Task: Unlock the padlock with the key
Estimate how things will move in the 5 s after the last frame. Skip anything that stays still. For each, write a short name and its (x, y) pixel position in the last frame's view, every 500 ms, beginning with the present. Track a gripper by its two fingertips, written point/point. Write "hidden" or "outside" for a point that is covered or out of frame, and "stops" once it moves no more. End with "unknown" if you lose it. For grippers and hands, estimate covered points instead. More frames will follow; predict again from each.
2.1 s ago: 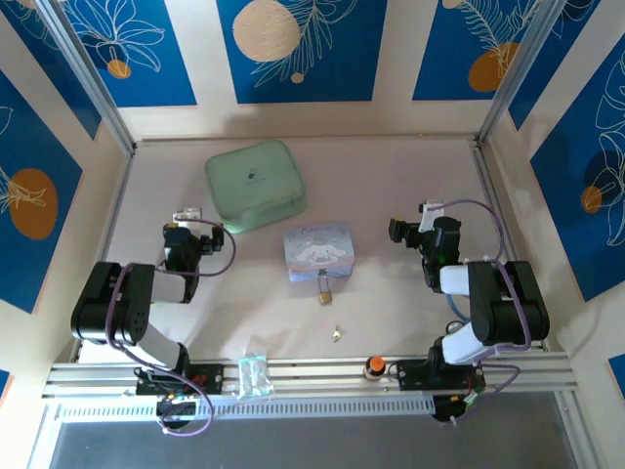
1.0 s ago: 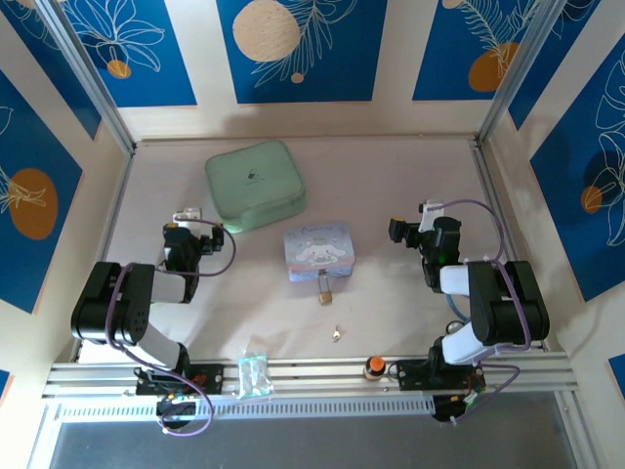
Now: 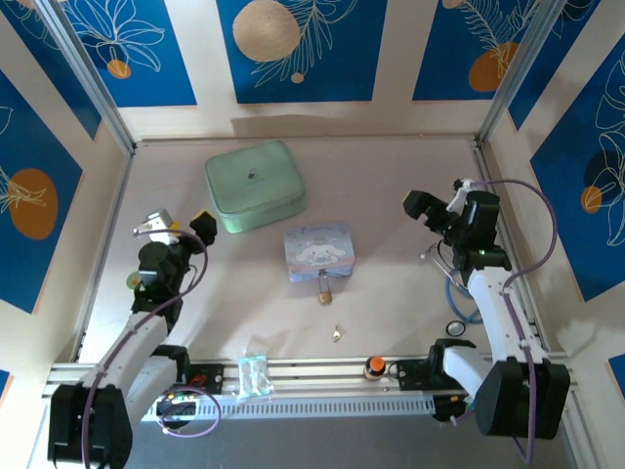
small metal key: (337, 334) (337, 334) (337, 334) hidden hidden hidden hidden (322, 317) (320, 296) (318, 292) (317, 283)
robot's left gripper: (178, 223)/(205, 212) (246, 249)/(272, 245) (267, 266)/(294, 266) (266, 265)/(293, 263) (267, 267)/(293, 265) (267, 266)/(294, 264) (266, 267)/(294, 265) (281, 275)/(300, 277) (311, 281)/(321, 286) (321, 282)/(322, 282) (311, 268)/(311, 268)
robot's right gripper: (410, 197)/(436, 210) (347, 282)/(369, 280) (331, 327)/(347, 323) (332, 338)/(345, 334) (335, 340)/(346, 337) (339, 338)/(346, 336) (341, 337)/(341, 337) (328, 323)/(328, 323) (321, 299)/(322, 299) (321, 300)/(323, 300) (322, 285)/(339, 282)

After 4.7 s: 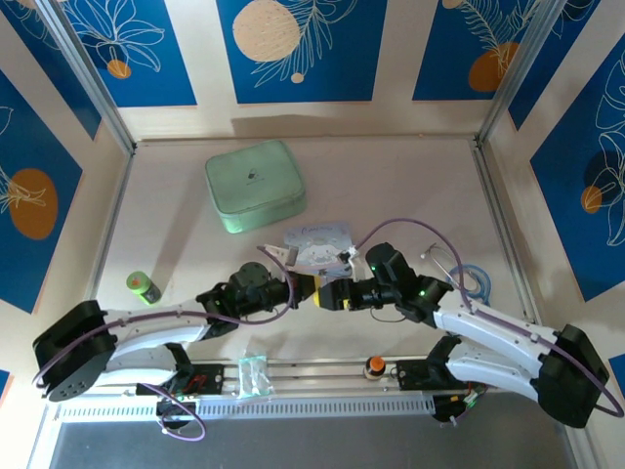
small metal key: (316, 291) (318, 277) (319, 265) (318, 262) (318, 262) (317, 265) (314, 265) (316, 267) (333, 272) (351, 277) (352, 284)
robot's left gripper: (318, 278)/(319, 279) (309, 263)/(309, 263) (315, 251)/(315, 251) (315, 249)/(315, 249) (314, 250)/(315, 250) (313, 253)/(313, 253) (311, 253)/(312, 253) (301, 253)/(310, 252) (303, 265)/(320, 266) (311, 288)/(329, 291) (316, 292)/(331, 294)
robot's right gripper: (316, 298)/(328, 297) (323, 275)/(335, 271) (318, 268)/(322, 266) (318, 267)/(319, 266) (322, 268)/(323, 267) (320, 267)/(320, 266) (316, 265)/(316, 265) (317, 264)/(317, 264) (350, 270)/(350, 270) (359, 280)/(359, 280) (358, 281)/(358, 281)

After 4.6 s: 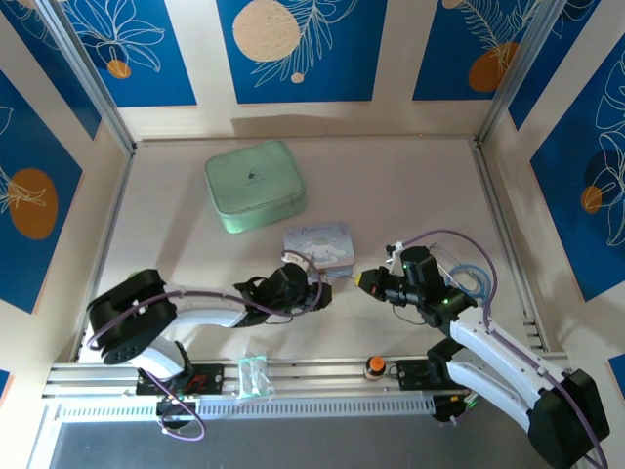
small metal key: (355, 278) (351, 285) (347, 291) (345, 294) (345, 293) (343, 291) (340, 290) (339, 287) stops
brass padlock: (324, 290) hidden hidden hidden (325, 278) stops
robot's left gripper: (311, 289)/(329, 291) (318, 291)/(333, 293) (326, 291)/(331, 291) (324, 288)/(328, 288) (327, 278)/(330, 276) (325, 275)/(327, 273) stops
robot's right gripper: (359, 279)/(359, 279) (358, 282)/(358, 282) (353, 292)/(353, 292) (348, 301)/(348, 301) (349, 296)/(349, 296) (346, 293)/(346, 293) (341, 287)/(341, 287) stops

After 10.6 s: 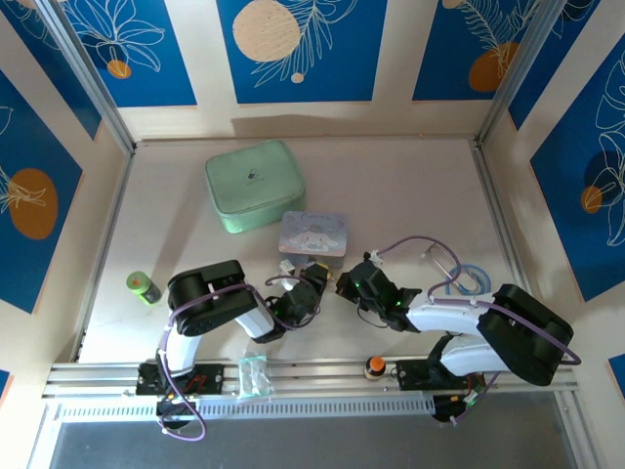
small metal key: (336, 280) (337, 282) (362, 333) (365, 340) stops
brass padlock: (324, 271) (325, 271) (330, 272) (333, 277) (326, 280) stops
lavender cartoon tin box: (313, 239) (313, 240) (319, 242) (325, 245) stops
robot's left gripper: (325, 270)/(326, 268) (327, 271)/(328, 268) (336, 272)/(337, 269) (339, 287)/(343, 281) (317, 290)/(326, 281) (306, 280)/(320, 276) (281, 270)/(303, 275) (279, 277)/(300, 284) (276, 279)/(298, 286) stops
robot's right gripper: (341, 279)/(341, 279) (342, 281)/(342, 281) (340, 283)/(340, 283) (348, 275)/(357, 277) (354, 304)/(372, 304) (333, 276)/(364, 257) (358, 302)/(360, 272) (362, 329)/(358, 317) (369, 340)/(362, 327) (372, 343)/(365, 332) (369, 340)/(367, 336)

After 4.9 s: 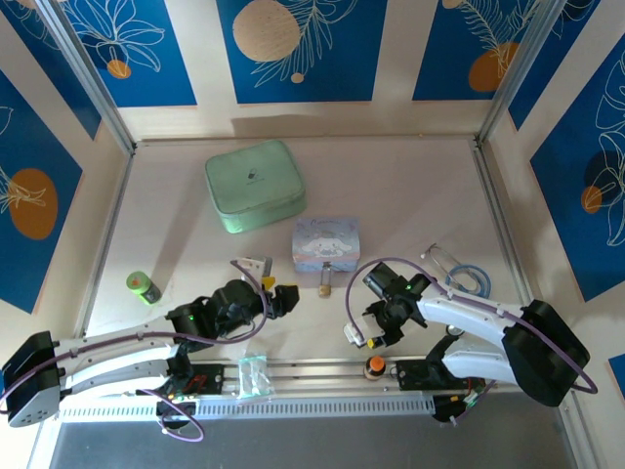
small metal key: (367, 342) (354, 326) (347, 315) (347, 310) (348, 306) (347, 306) (347, 309) hidden hidden hidden hidden
robot's left gripper: (274, 279)/(295, 285) (273, 279)/(295, 284) (280, 283)/(301, 288) (280, 281)/(301, 286) (277, 280)/(298, 285) (279, 281)/(300, 285) (279, 281)/(300, 285) (279, 281)/(300, 285) (281, 287)/(299, 286) (288, 297)/(297, 287) (305, 300)/(309, 288)
robot's right gripper: (370, 341)/(367, 335) (363, 332)/(363, 332) (353, 310)/(353, 309) (350, 303)/(350, 298) (344, 299)/(348, 287) (345, 304)/(349, 294) (350, 307)/(353, 299) (349, 301)/(349, 301) (350, 301)/(350, 301) (343, 296)/(343, 296) (331, 302)/(331, 302)

